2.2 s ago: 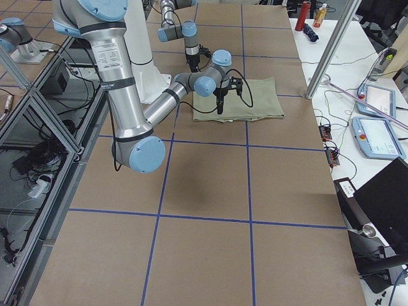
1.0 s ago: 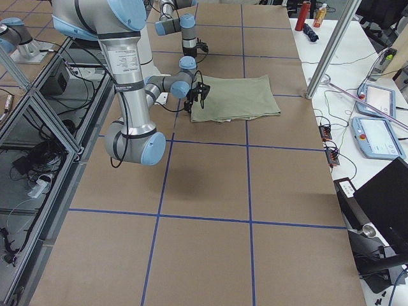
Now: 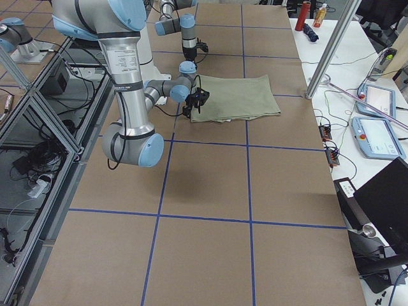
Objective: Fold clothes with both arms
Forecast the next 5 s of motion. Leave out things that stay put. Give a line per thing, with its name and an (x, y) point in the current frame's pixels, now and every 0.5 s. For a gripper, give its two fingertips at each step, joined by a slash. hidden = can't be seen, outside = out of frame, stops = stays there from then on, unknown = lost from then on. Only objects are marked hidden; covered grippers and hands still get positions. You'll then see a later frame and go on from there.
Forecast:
olive green shirt: (234, 99) (234, 99) (232, 98) (227, 97) (222, 96) (220, 97) (218, 97) (217, 97) (219, 97) stops
robot's left gripper: (193, 77)/(193, 78) (193, 77)/(193, 78) (193, 77)/(193, 78) (192, 77)/(193, 77) (184, 70)/(184, 70) (173, 64)/(173, 64) (191, 65)/(191, 65) (210, 70)/(211, 71) (222, 72)/(222, 72) (230, 72)/(230, 73) (249, 62)/(255, 65)
robot's right gripper: (196, 108)/(189, 118) (194, 112)/(190, 117) (194, 109)/(193, 110) (194, 104)/(193, 105) (181, 93)/(180, 93) (168, 82)/(168, 83) (187, 89)/(186, 90) (208, 95)/(208, 95) (222, 96)/(222, 96) (230, 99)/(229, 99) (247, 98)/(241, 105)

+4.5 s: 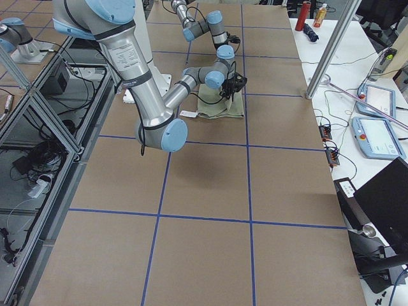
robot's left gripper: (230, 72)/(230, 73) (249, 62)/(255, 65) (259, 45)/(264, 49) (261, 16)/(262, 22) outside outside outside outside outside stops
robot's right gripper: (230, 99)/(229, 99) (247, 98)/(241, 105) (260, 105)/(255, 117) (271, 137)/(272, 152) (258, 168)/(263, 187) (236, 170)/(240, 191) (226, 176)/(229, 197) (224, 179)/(226, 200) (224, 181)/(226, 202) (220, 196)/(221, 219) (218, 206)/(219, 229)

